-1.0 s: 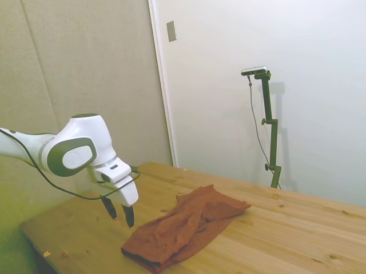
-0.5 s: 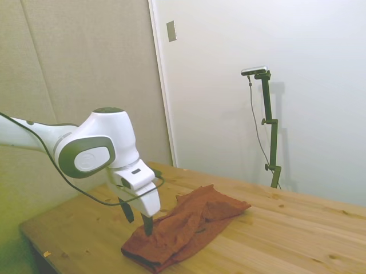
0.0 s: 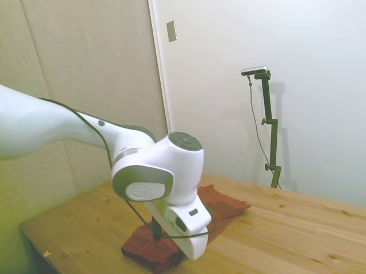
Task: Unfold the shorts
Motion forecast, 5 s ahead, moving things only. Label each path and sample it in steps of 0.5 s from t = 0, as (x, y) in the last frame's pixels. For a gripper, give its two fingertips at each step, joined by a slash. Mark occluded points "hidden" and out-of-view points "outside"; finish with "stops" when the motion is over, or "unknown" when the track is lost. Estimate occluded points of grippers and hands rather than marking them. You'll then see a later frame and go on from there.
rust-red shorts: (183, 227) (183, 227) (183, 227) (183, 227) (180, 226) (174, 224) (171, 223) (171, 225) stops
gripper: (177, 263)/(159, 241) (172, 267)/(154, 245) (168, 261)/(157, 248) (164, 254)/(160, 250) (149, 217)/(149, 217) (128, 201)/(128, 201) (118, 199)/(115, 198) (132, 189)/(123, 185) (195, 200)/(185, 190) (218, 214)/(211, 203) (222, 224)/(214, 212)

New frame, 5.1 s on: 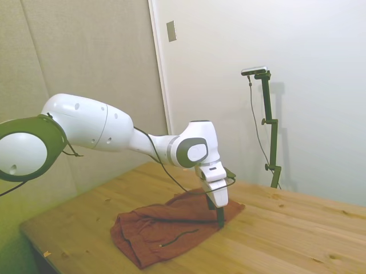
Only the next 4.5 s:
rust-red shorts: (172, 225) (172, 226) (173, 226) (173, 226) (174, 225) (174, 221) (172, 218) stops
gripper: (222, 225)/(214, 214) (224, 228)/(217, 217) (222, 225)/(218, 219) (220, 223)/(219, 221) (208, 194)/(208, 194) (183, 169)/(183, 169) (169, 165)/(169, 165) (163, 162)/(163, 162) (163, 168)/(159, 165) (151, 180)/(141, 175)

